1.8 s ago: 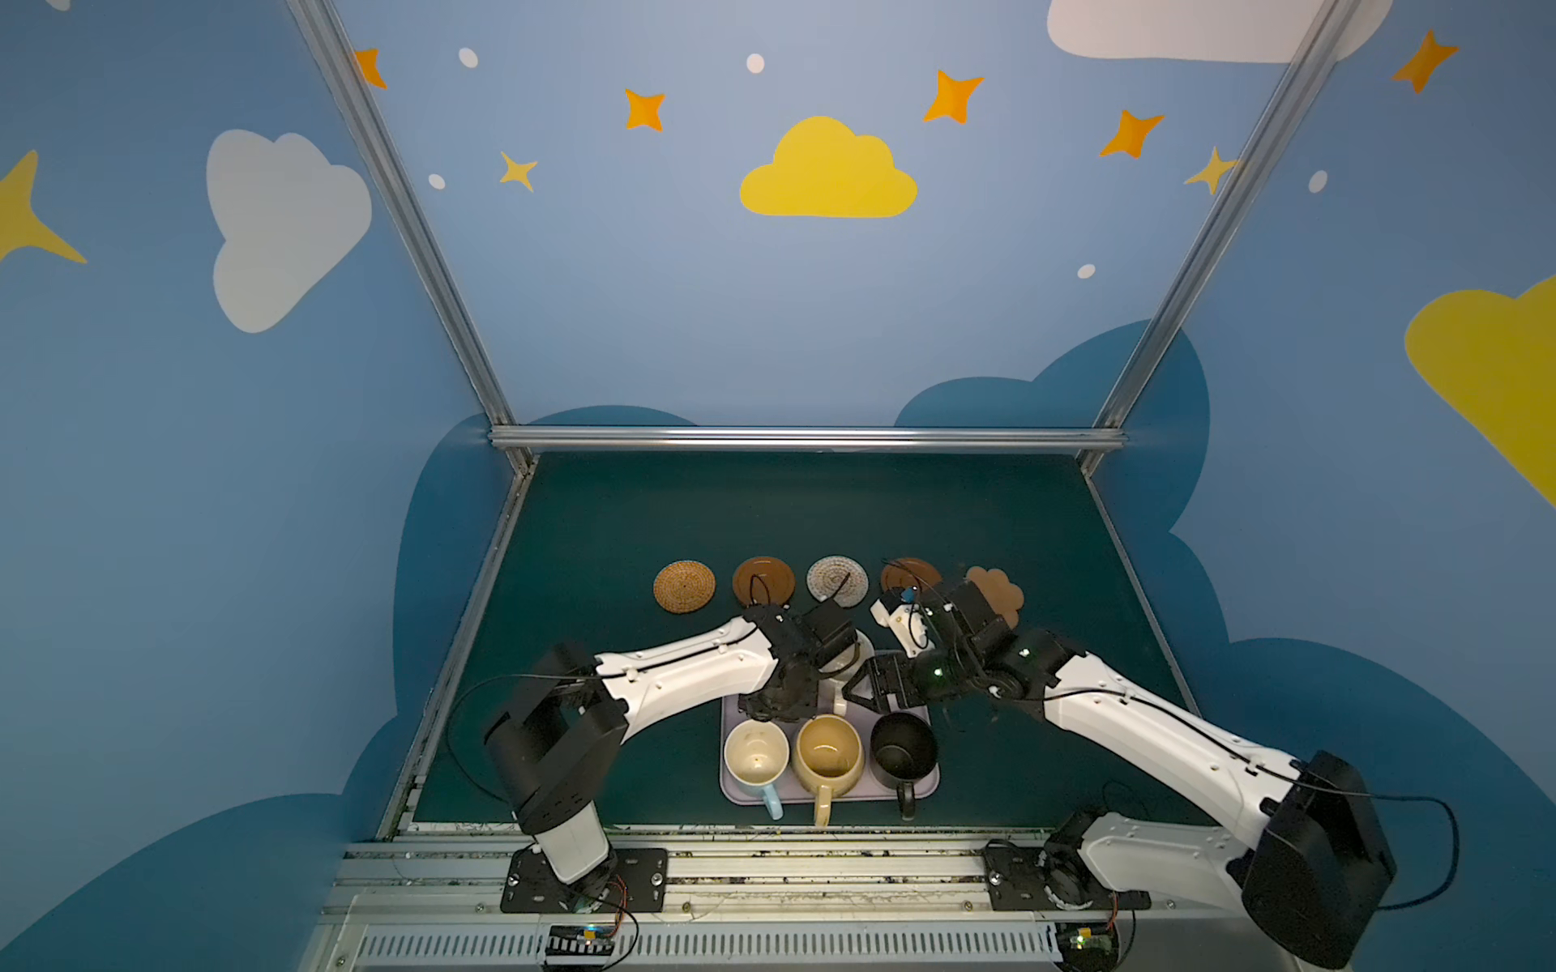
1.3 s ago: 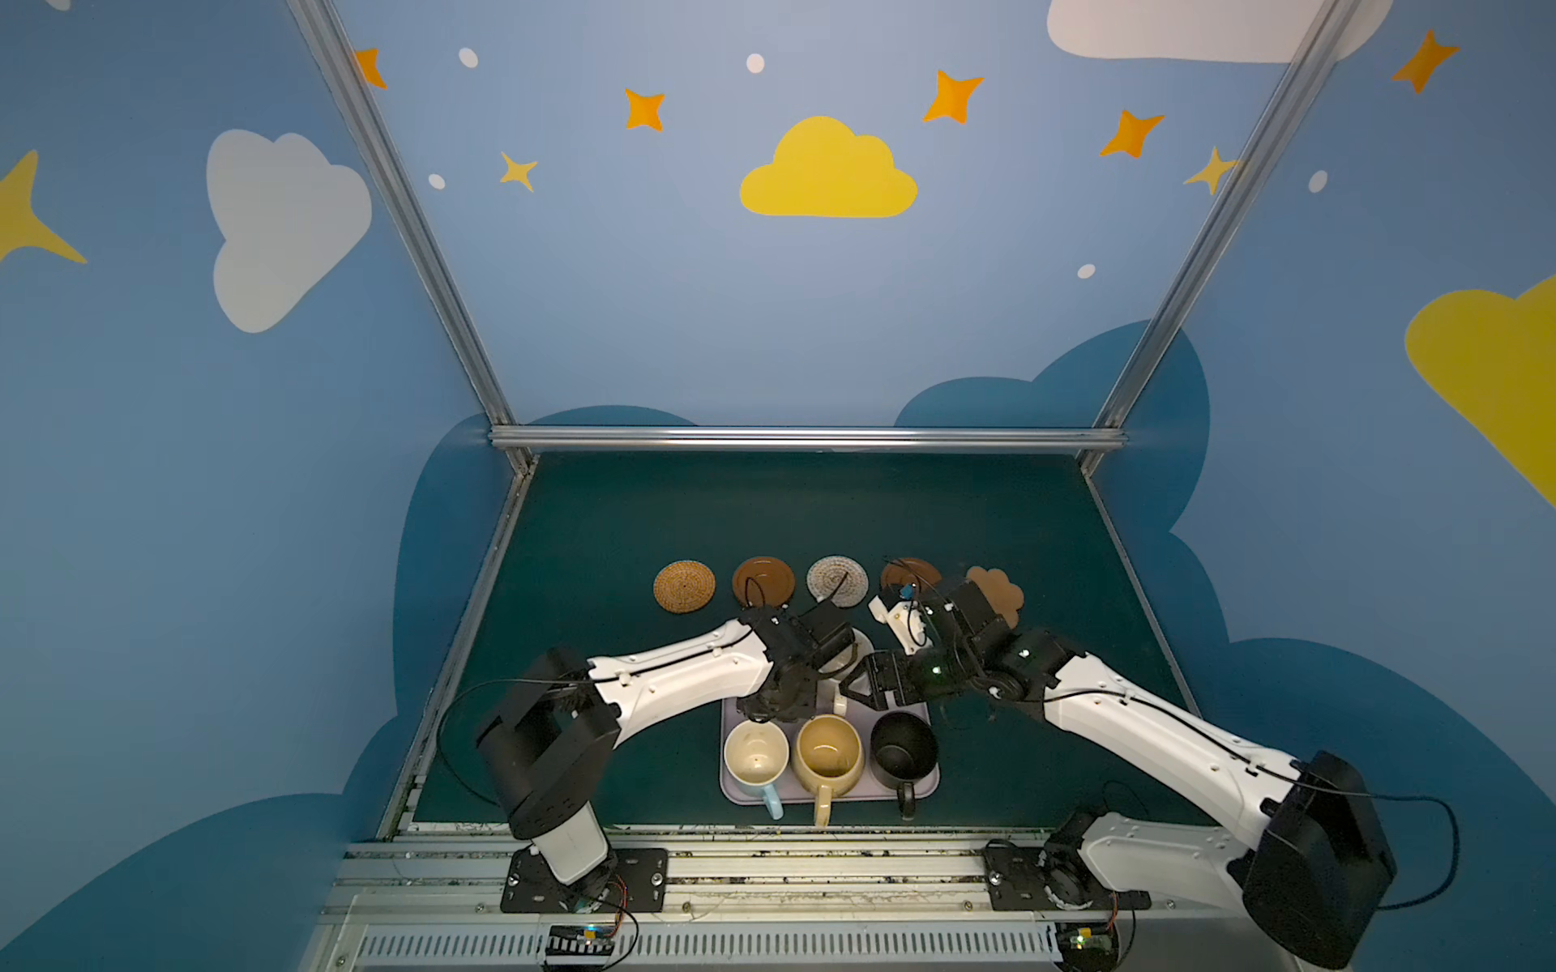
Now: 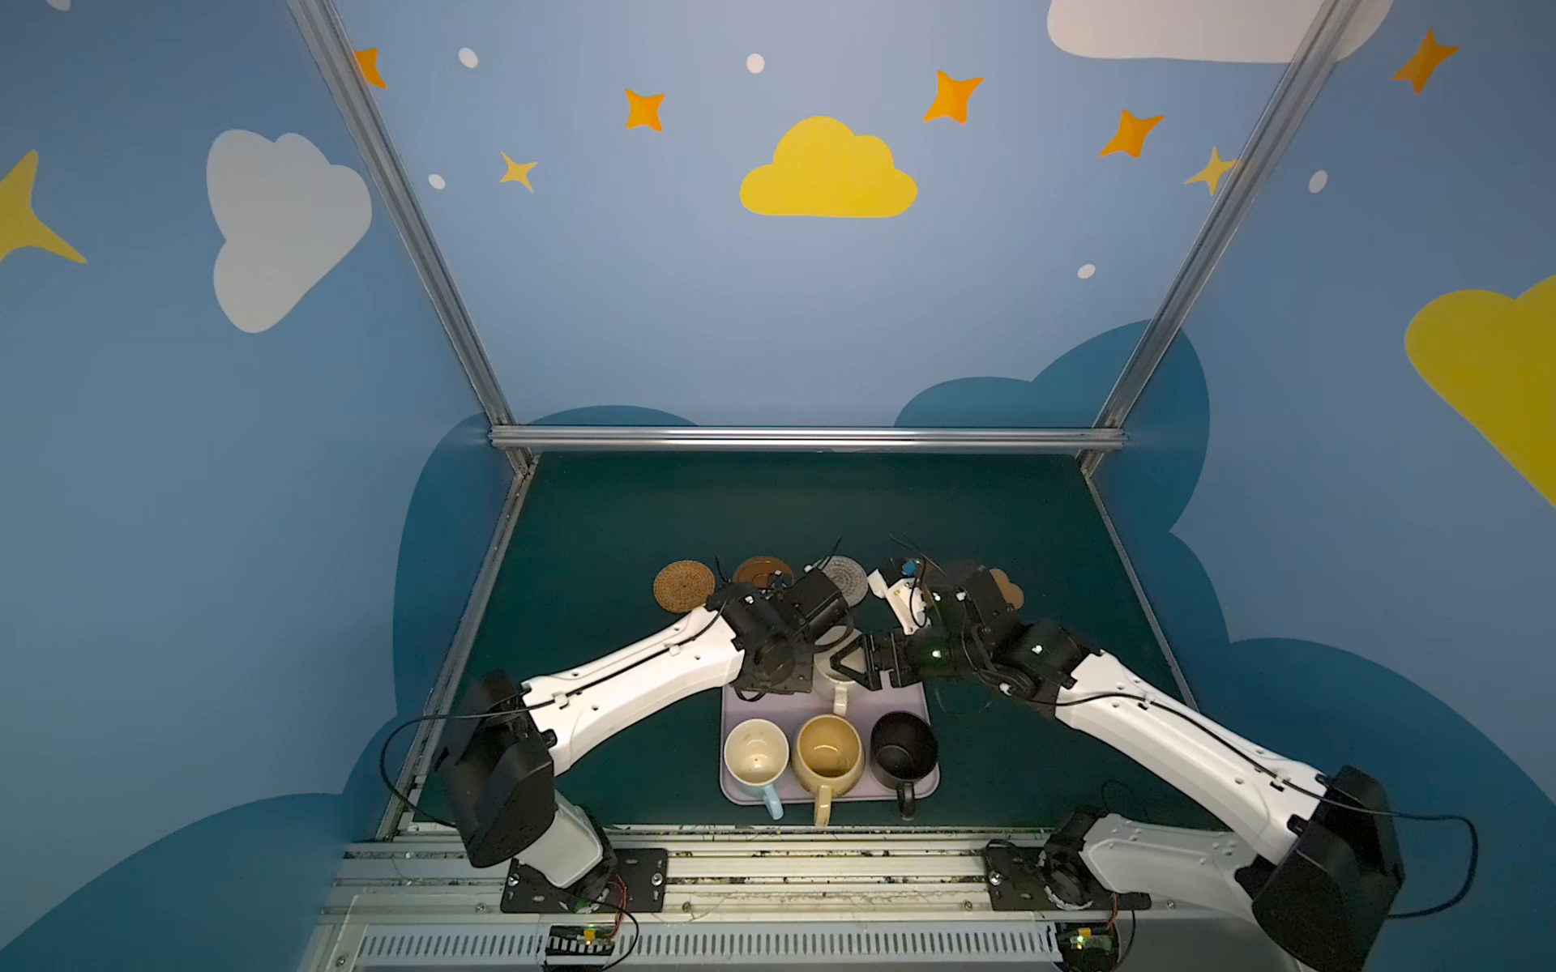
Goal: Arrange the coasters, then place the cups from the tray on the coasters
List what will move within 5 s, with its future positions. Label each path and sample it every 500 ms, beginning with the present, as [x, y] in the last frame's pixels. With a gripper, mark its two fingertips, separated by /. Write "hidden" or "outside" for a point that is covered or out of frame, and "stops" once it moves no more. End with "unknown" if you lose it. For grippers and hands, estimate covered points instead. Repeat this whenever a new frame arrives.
purple mug with white interior: hidden hidden [712, 547] [703, 549] [692, 552] [683, 558] stops
left gripper: [766, 673]/[780, 676] [744, 619]/[759, 620] [714, 584]/[728, 584] [699, 580]/[713, 580] [687, 582]/[702, 582] [678, 586]/[693, 586] [676, 591]/[690, 591] [676, 593]/[690, 593] [676, 593]/[690, 593] [680, 595]/[697, 588] [709, 583]/[711, 545]
right gripper: [829, 666]/[848, 639] [813, 627]/[830, 599] [790, 602]/[805, 571] [767, 592]/[782, 561] [745, 585]/[760, 553] [732, 582]/[746, 550] [732, 583]/[746, 552] [732, 584]/[746, 553] [732, 586]/[746, 556] [732, 588]/[746, 556] [749, 590]/[763, 558]

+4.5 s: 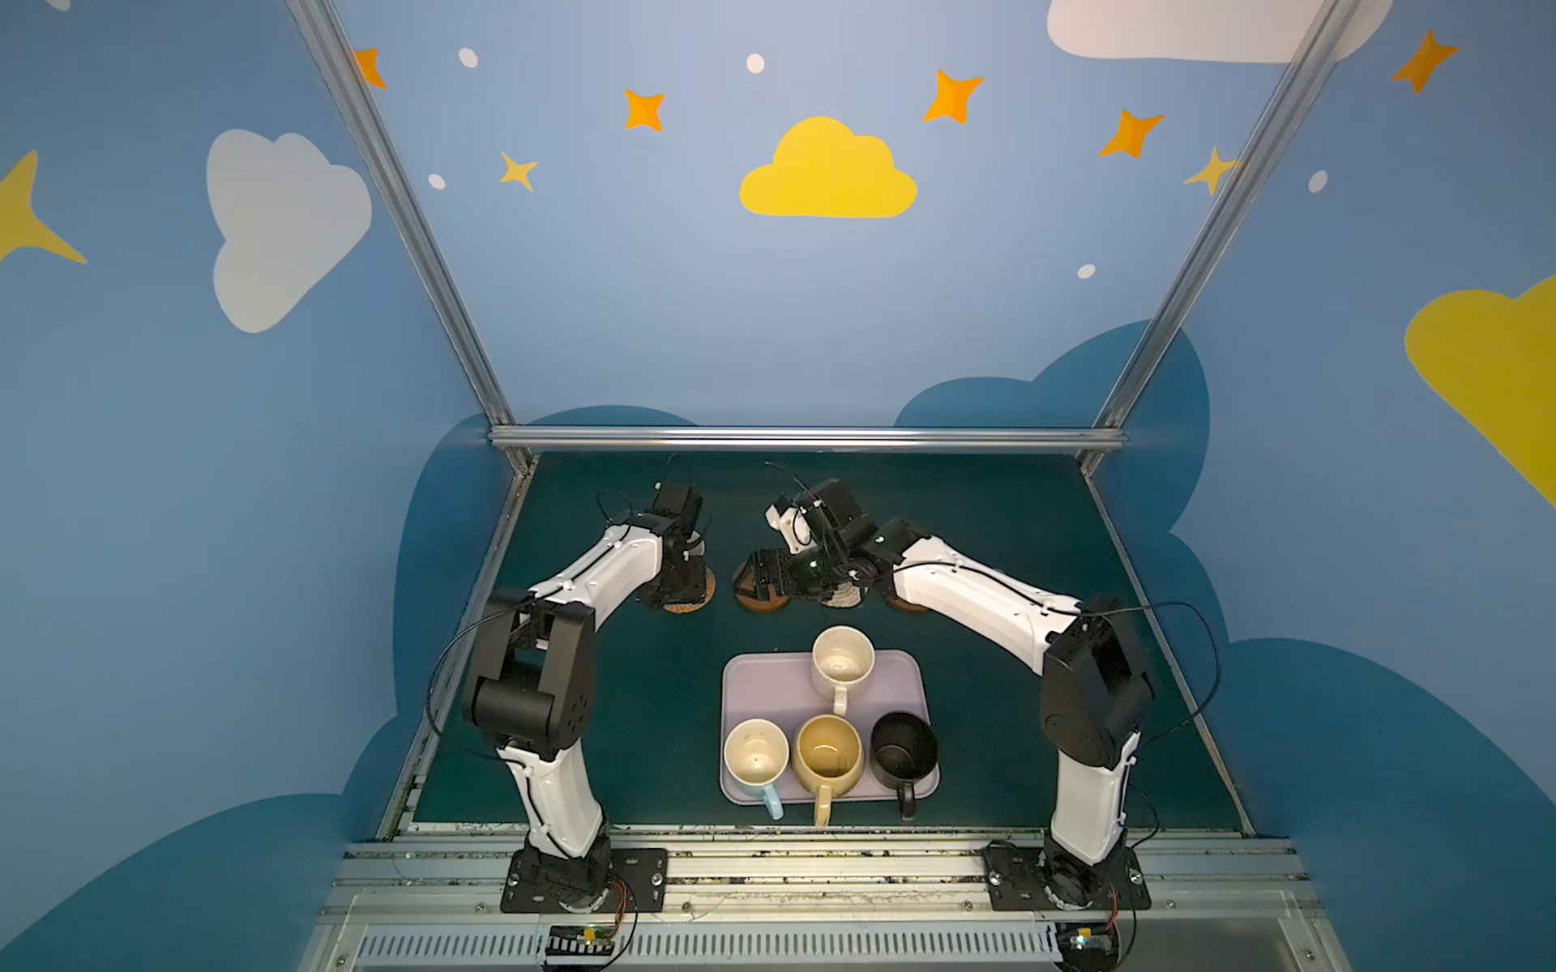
left gripper: [681, 595]/[698, 588] [709, 582]/[711, 543] [730, 596]/[730, 558] [756, 628]/[756, 595] [775, 659]/[772, 630] [789, 661]/[782, 636] [795, 658]/[786, 633] [802, 649]/[792, 627] [802, 639]/[792, 619] [798, 631]/[787, 611] [794, 624]/[782, 604]
right gripper: [732, 588]/[746, 556] [751, 590]/[765, 558] [794, 629]/[799, 590] [828, 680]/[824, 637] [827, 698]/[822, 654] [831, 702]/[832, 669] [835, 702]/[842, 684] [836, 702]/[849, 694] stops

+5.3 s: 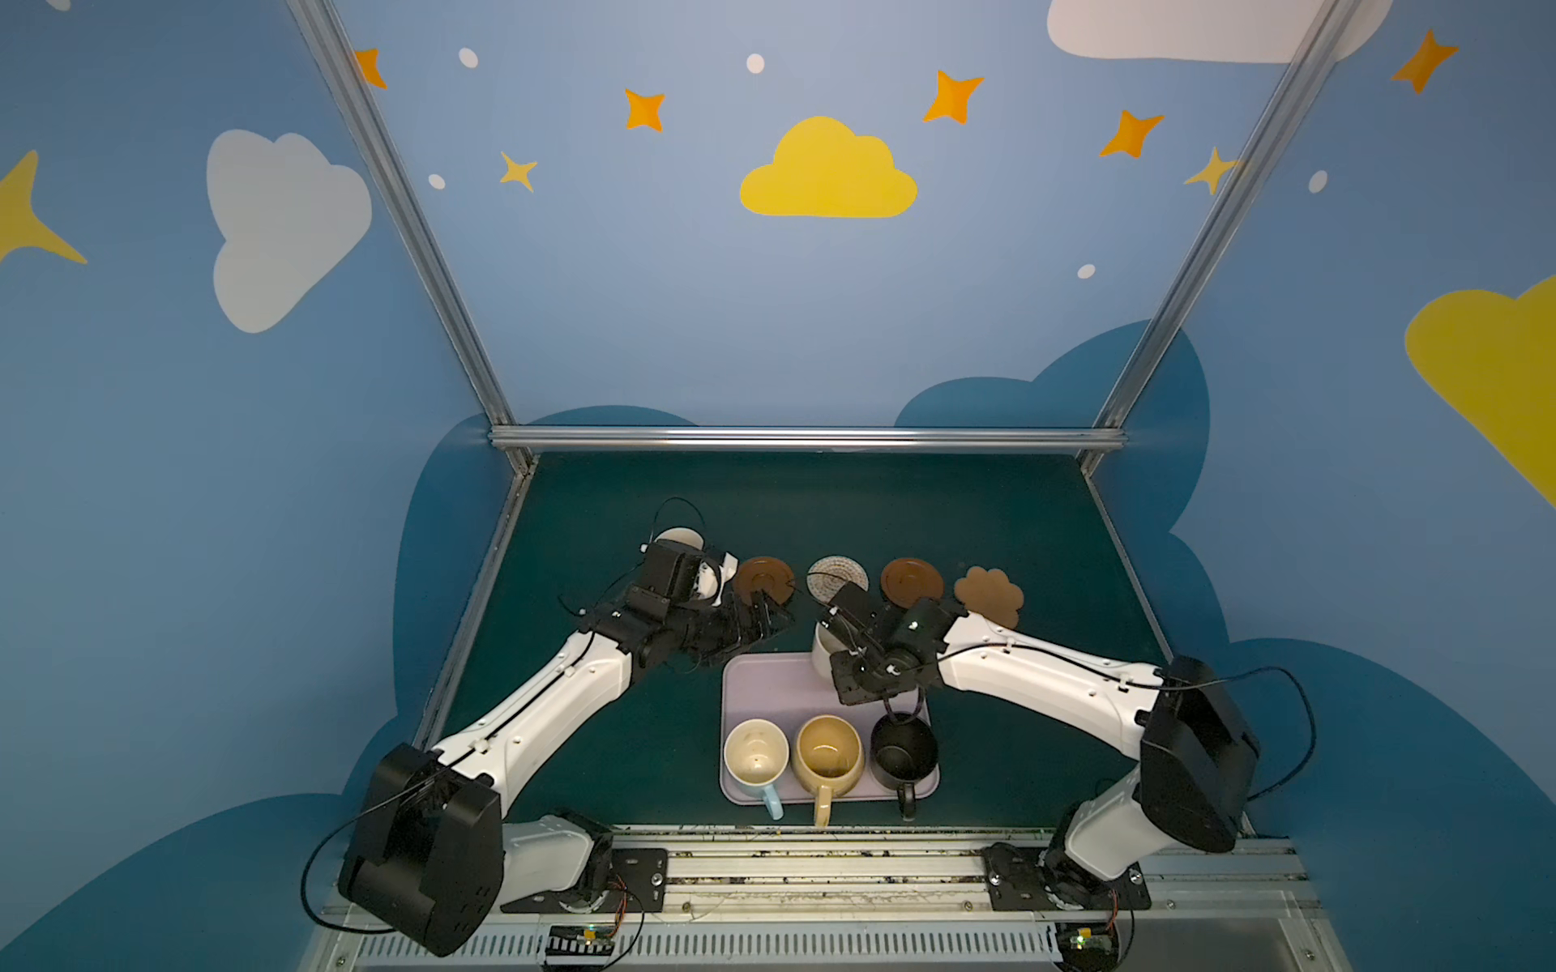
white mug: [841, 654] [827, 615] [807, 588] [797, 566] [790, 559] [785, 557] [778, 559] [771, 561] stops
left gripper: [793, 620]/[780, 600] [785, 603]/[771, 581] [766, 578]/[749, 556] [751, 569]/[734, 549] [744, 564]/[727, 544] [740, 562]/[723, 543] [737, 561]/[720, 542] stops
right gripper: [839, 693]/[853, 688] [827, 659]/[841, 654] [810, 632]/[824, 627] [795, 603]/[810, 600] [785, 595]/[800, 593] [780, 592]/[794, 589] [773, 590]/[788, 588] [766, 590]/[781, 588] stops

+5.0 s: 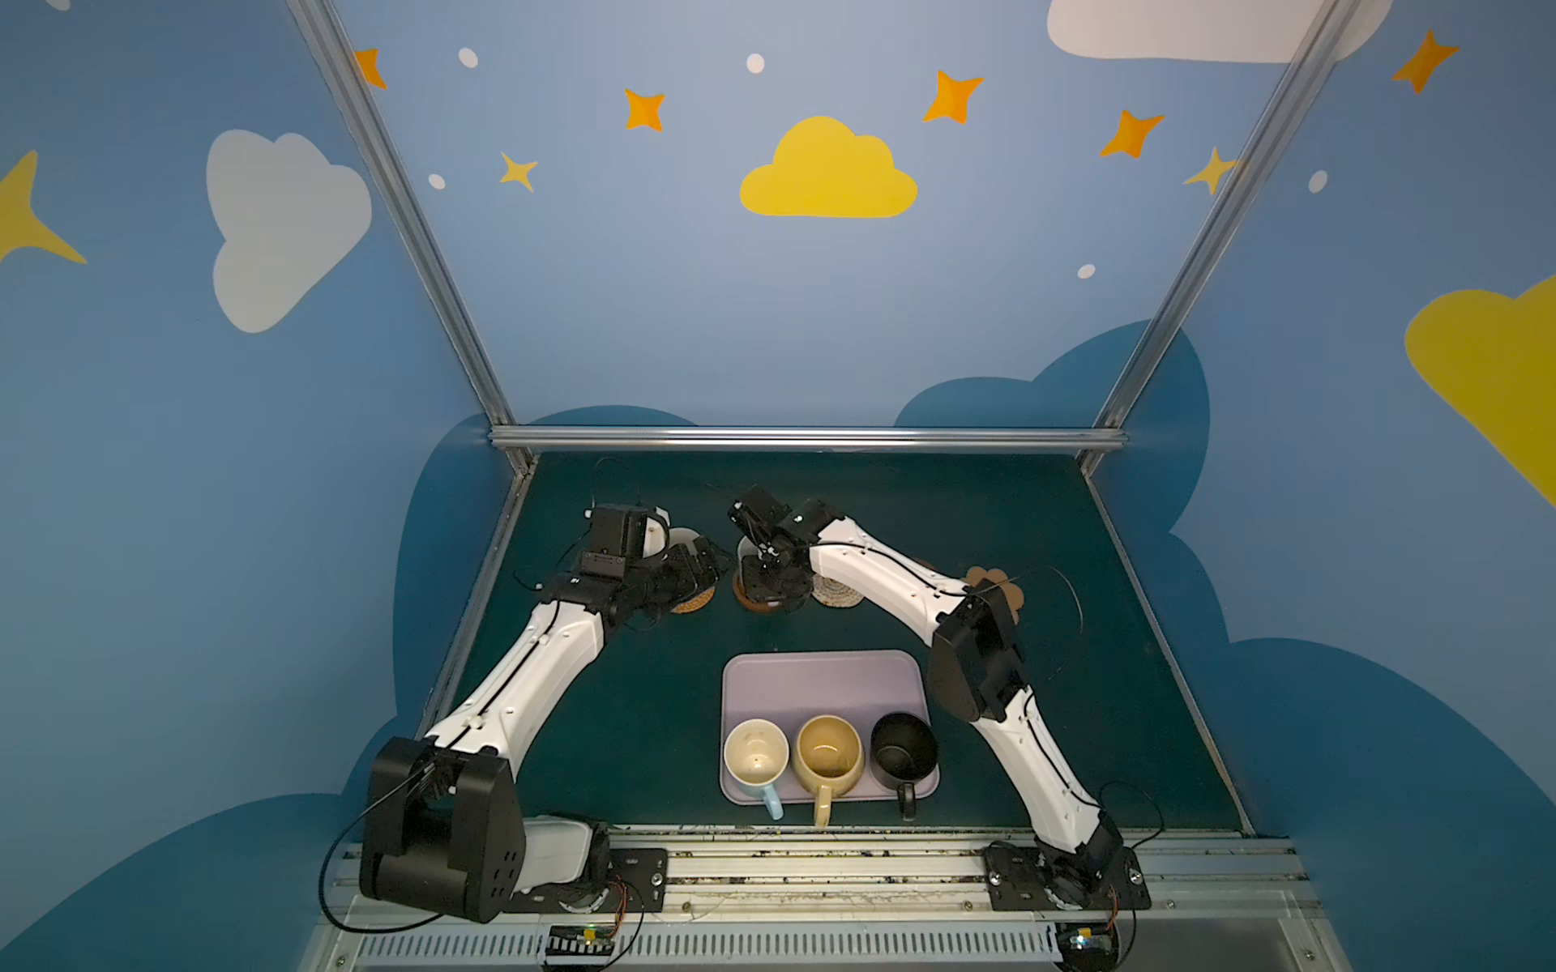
left gripper: [727, 566]/[710, 544] [724, 569]/[712, 547] [734, 583]/[722, 559] [755, 629]/[744, 601] [776, 676]/[766, 644] [778, 724]/[770, 680] [779, 750]/[776, 702] [781, 768]/[782, 719] [784, 782]/[788, 733] [780, 792]/[790, 754] [768, 782]/[781, 761]
right gripper: [759, 595]/[776, 590] [749, 598]/[768, 583] [746, 598]/[754, 566] [785, 614]/[783, 575] [824, 629]/[812, 583] [828, 662]/[814, 618] [833, 671]/[820, 626] [837, 675]/[827, 628] [839, 681]/[829, 635] stops

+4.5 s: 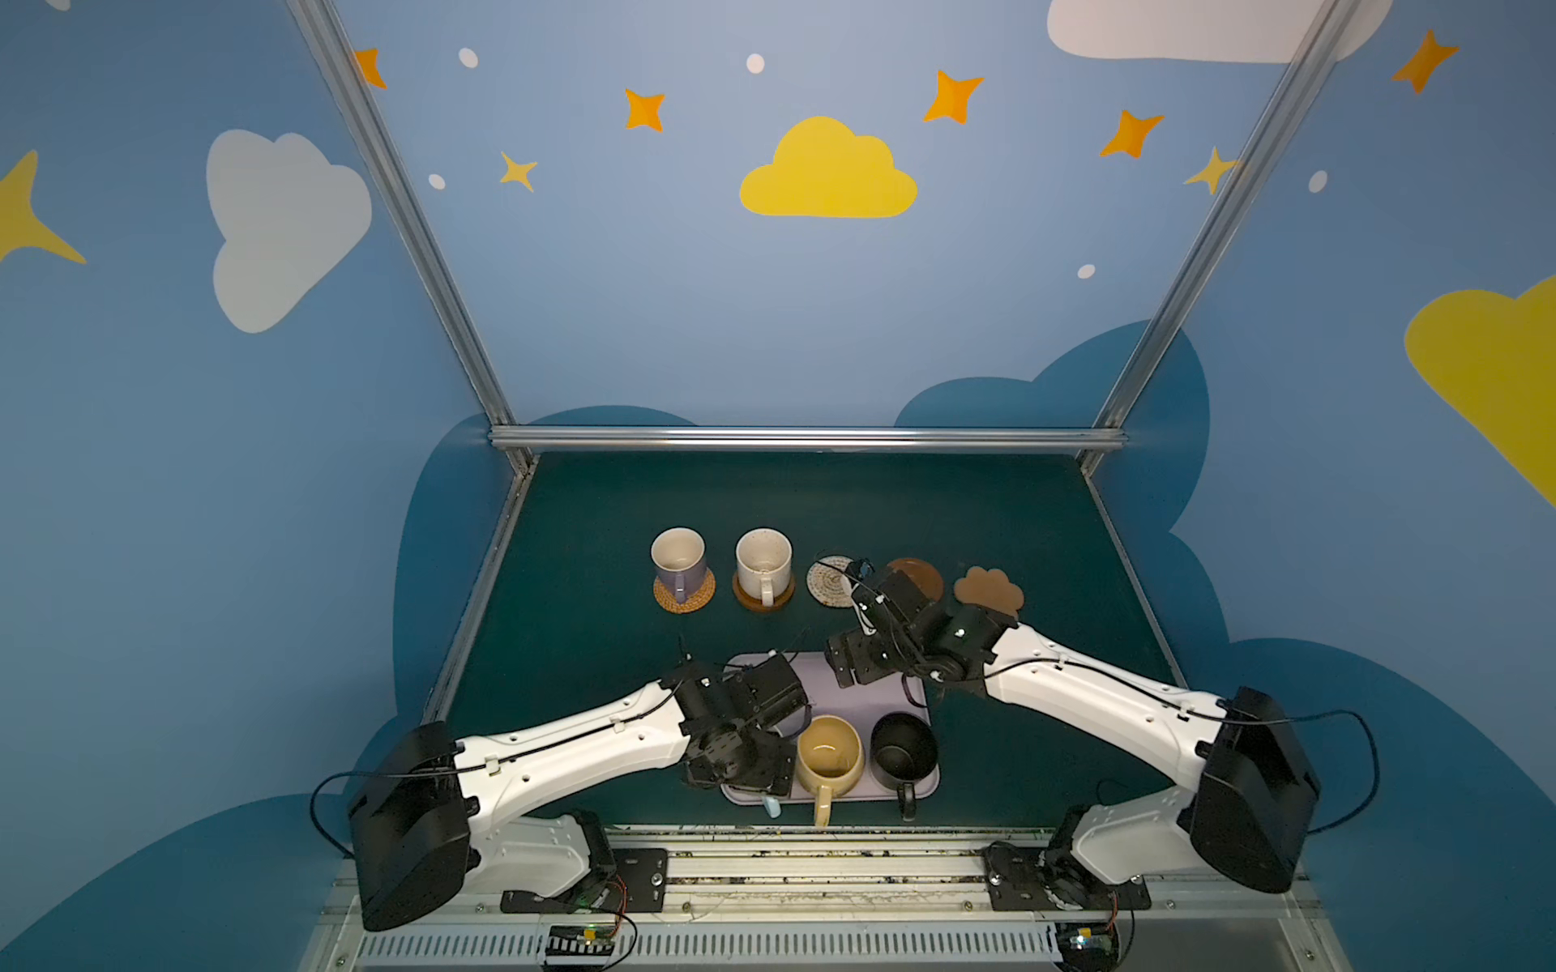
left gripper: [780, 792]/[790, 753] [769, 783]/[782, 760] [757, 773]/[774, 767] [753, 769]/[768, 768] [751, 767]/[766, 767] [751, 765]/[766, 765] [750, 760]/[764, 762] [753, 747]/[767, 750] [763, 719]/[778, 722] [794, 668]/[808, 671] [826, 619]/[840, 622]
right gripper: [841, 685]/[829, 639] [837, 685]/[822, 643] [832, 685]/[815, 646] [838, 704]/[816, 670] [841, 720]/[811, 690] [841, 724]/[805, 695] [843, 722]/[805, 693] [845, 719]/[807, 688] [853, 706]/[819, 673] [878, 667]/[852, 631] [908, 641]/[884, 604]

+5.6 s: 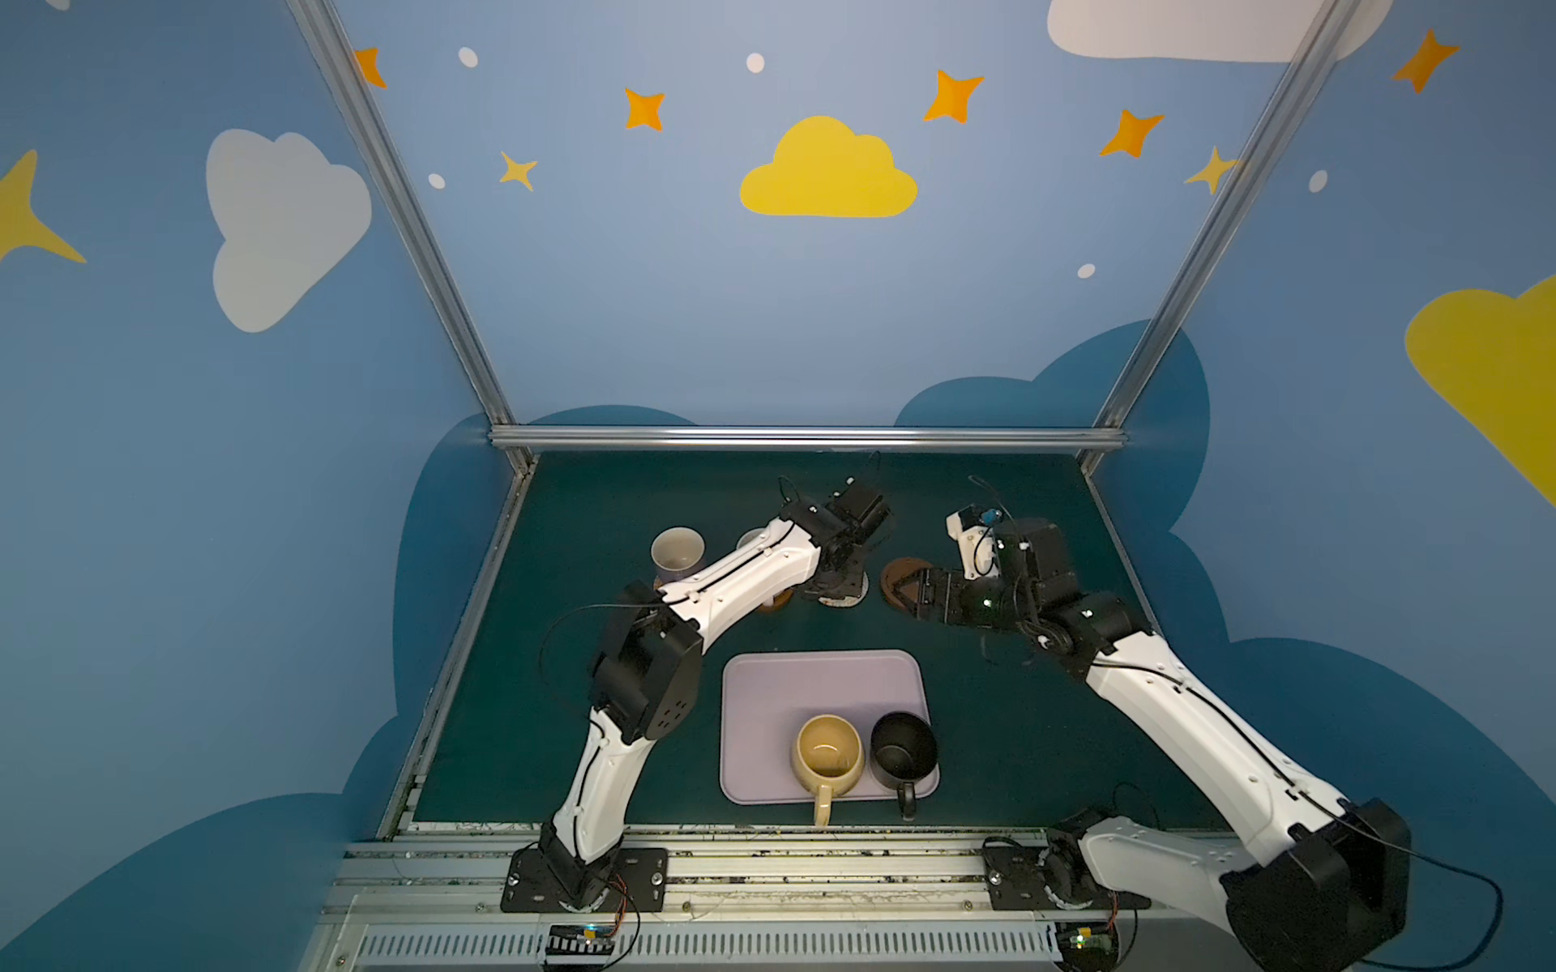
left gripper: [836, 590]/[851, 590] [836, 590]/[851, 590] [836, 590]/[852, 590] [836, 590]/[853, 590] [838, 590]/[854, 589] [847, 589]/[862, 575] [857, 589]/[870, 562] [858, 588]/[862, 546] [817, 606]/[820, 563] [785, 655]/[787, 609] [776, 677]/[776, 631]
right gripper: [919, 620]/[897, 586] [915, 618]/[893, 586] [913, 619]/[892, 588] [911, 622]/[891, 590] [909, 628]/[889, 597] [904, 657]/[883, 624] [900, 685]/[877, 652] [891, 723]/[867, 689] [865, 772]/[838, 738] [843, 796]/[821, 766] [834, 806]/[819, 784]

